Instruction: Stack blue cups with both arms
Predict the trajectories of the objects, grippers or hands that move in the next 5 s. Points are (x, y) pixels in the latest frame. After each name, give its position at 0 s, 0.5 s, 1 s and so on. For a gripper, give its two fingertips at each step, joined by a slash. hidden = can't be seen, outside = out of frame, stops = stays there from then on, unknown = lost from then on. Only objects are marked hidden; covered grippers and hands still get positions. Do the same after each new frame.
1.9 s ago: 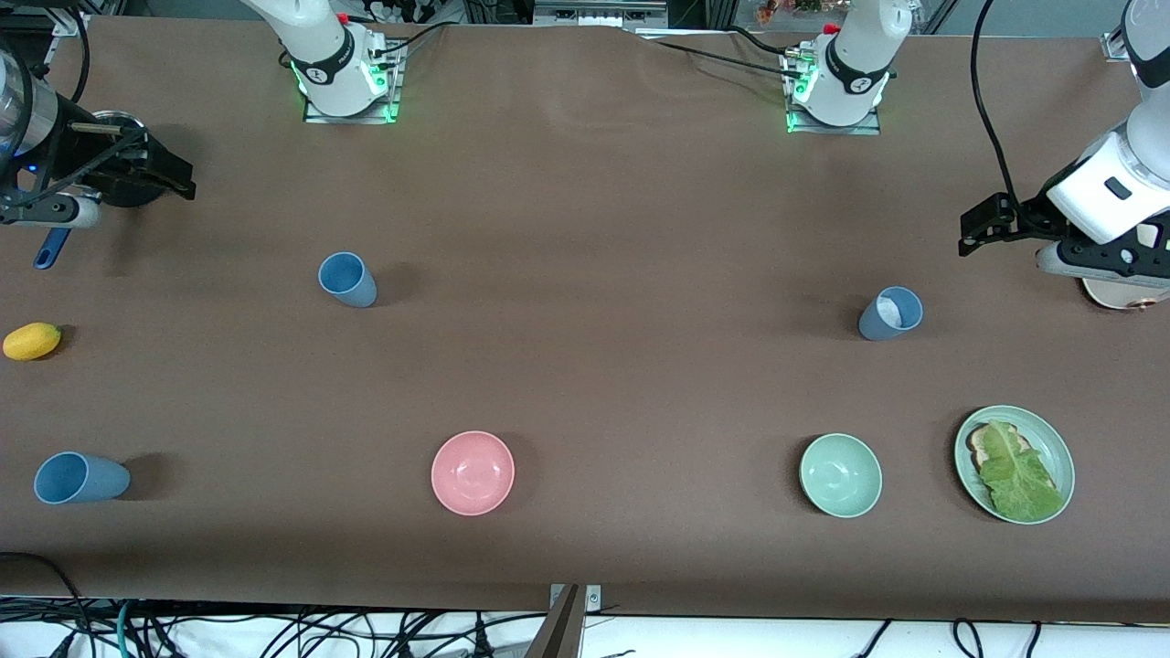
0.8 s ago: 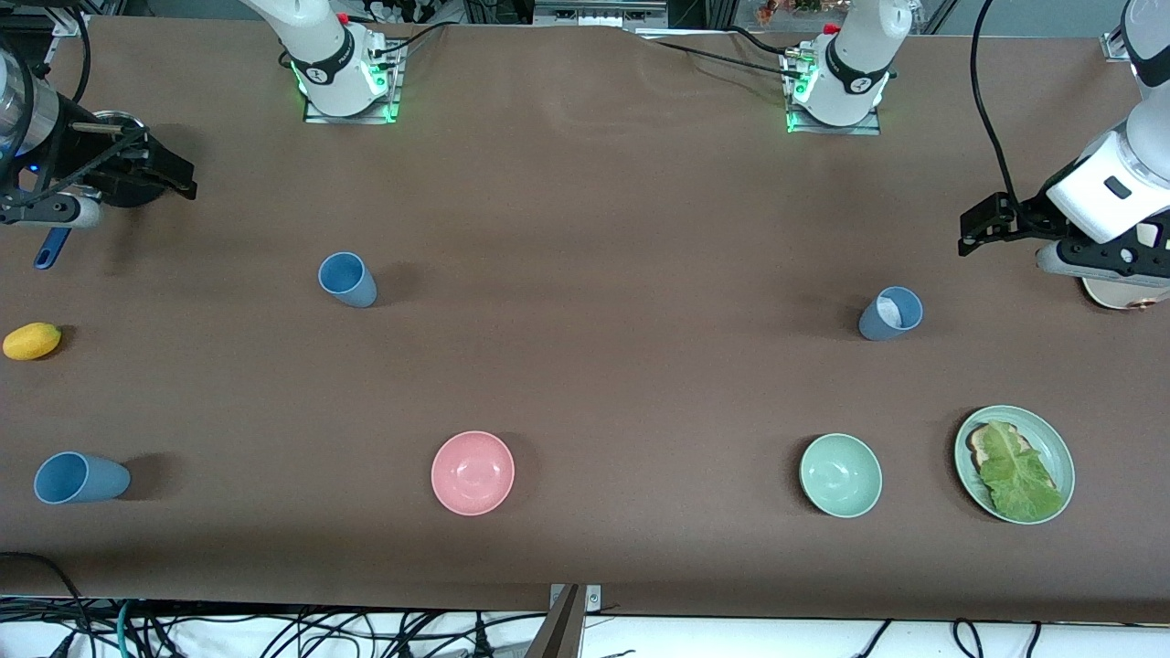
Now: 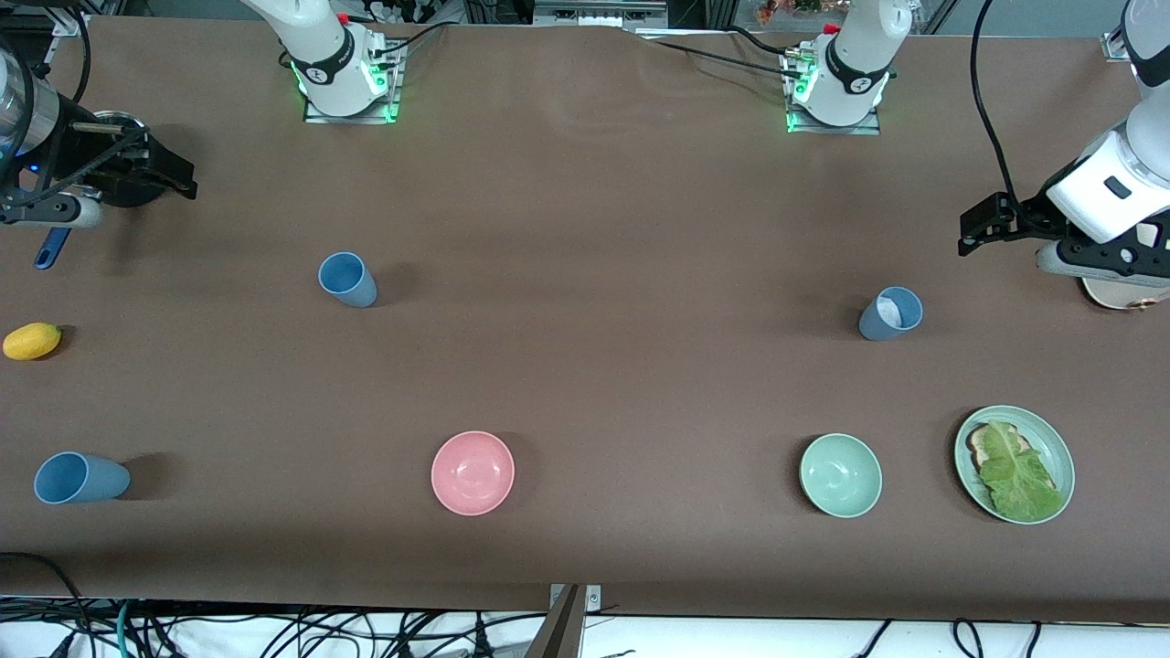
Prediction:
blue cup with pale interior: (890, 313) (890, 313) (890, 313) (890, 313) (890, 313) (890, 313) (890, 313) (882, 312) (849, 311) (796, 306) (668, 282)
robot's left gripper: (963, 248)/(1035, 259) (963, 248)/(1035, 259) (963, 248)/(1034, 258) (961, 247)/(1032, 258) (952, 267)/(1018, 276) (952, 314)/(1010, 318) (914, 308)/(962, 311) (894, 302)/(911, 304) (901, 309)/(901, 309) (807, 304)/(808, 304) (682, 278)/(683, 278)

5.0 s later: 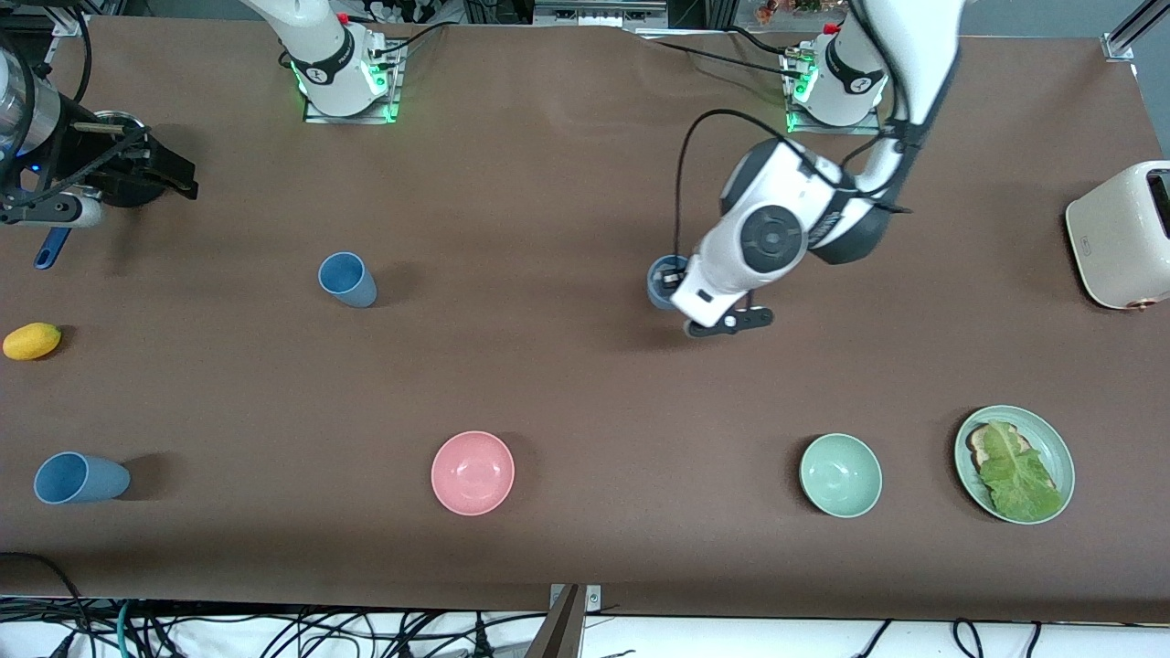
blue cup with pale interior: (671, 281) (639, 285) stops
blue cup: (347, 280) (347, 280) (347, 280) (347, 280) (347, 280) (347, 280) (347, 280) (347, 280) (353, 278) (385, 278) (499, 258)
robot's left gripper: (690, 279)/(691, 279) (656, 280)/(656, 280) (644, 284)/(662, 280) (692, 285)/(748, 273) (828, 264)/(892, 267) (943, 236)/(1014, 239) stops
robot's right gripper: (120, 188)/(193, 193) (117, 188)/(190, 193) (114, 189)/(187, 194) (120, 198)/(192, 204) (169, 236)/(236, 233) (257, 284)/(312, 278) (280, 282)/(331, 277) (296, 276)/(333, 271) (327, 273)/(330, 273) (349, 275)/(351, 274) (468, 248)/(471, 249)

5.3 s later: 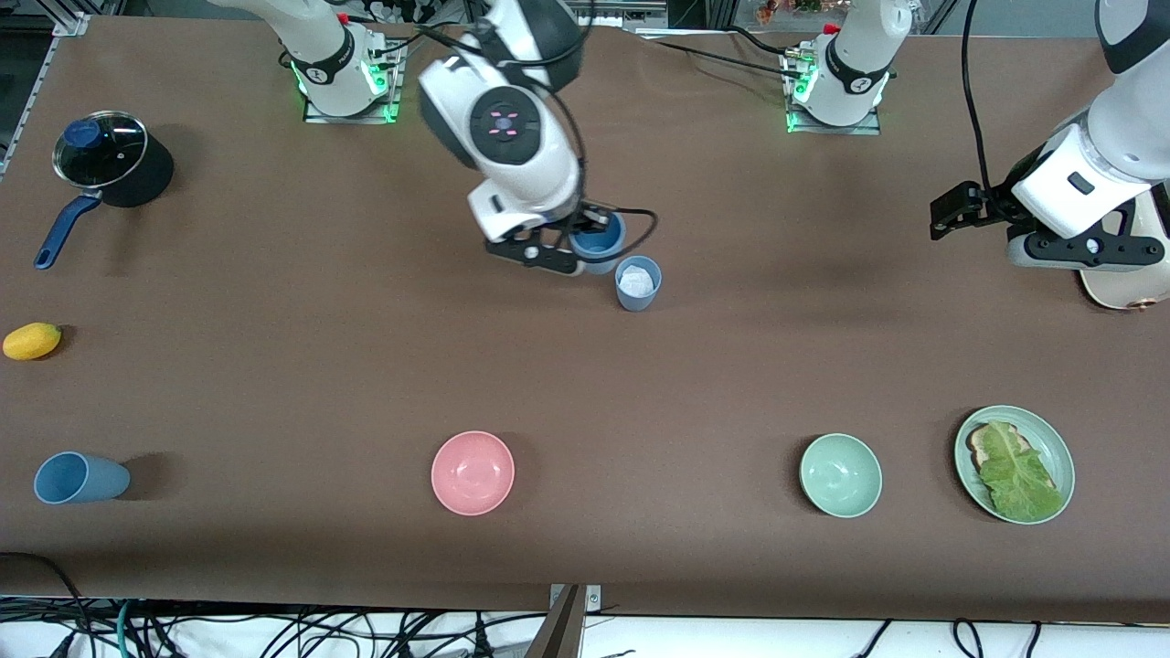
blue cup: (596, 239) (649, 253) (644, 259) (641, 265) stops
robot's right gripper: (571, 228)/(574, 229) (627, 242)/(629, 243) (623, 248)/(625, 249) (618, 251)/(621, 252) (607, 247)/(632, 256) (526, 275)/(579, 290) (280, 255)/(338, 261) (193, 217)/(258, 224) (165, 218)/(233, 226) (134, 205)/(204, 213) (121, 197)/(191, 206)

